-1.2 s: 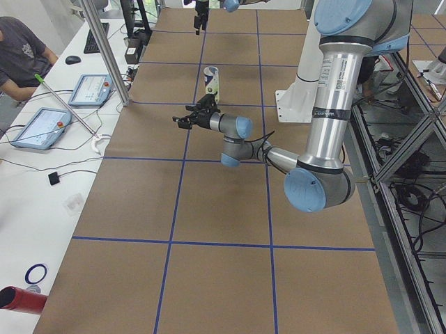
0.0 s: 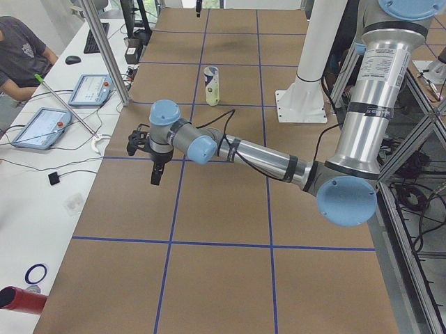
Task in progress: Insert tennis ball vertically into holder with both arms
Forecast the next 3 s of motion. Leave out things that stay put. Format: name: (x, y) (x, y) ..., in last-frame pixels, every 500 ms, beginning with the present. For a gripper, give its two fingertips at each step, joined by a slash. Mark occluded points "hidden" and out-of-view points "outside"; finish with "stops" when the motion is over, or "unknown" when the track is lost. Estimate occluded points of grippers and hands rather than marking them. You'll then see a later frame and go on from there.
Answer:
robot's left gripper: (156, 182)/(162, 163) (174, 216)/(179, 194) (190, 225)/(189, 202) (187, 219)/(187, 196) (185, 230)/(188, 206) (187, 235)/(191, 211) (192, 239)/(196, 215)
robot's right gripper: (199, 18)/(201, 12) (205, 10)/(205, 4) (208, 10)/(207, 4) stops

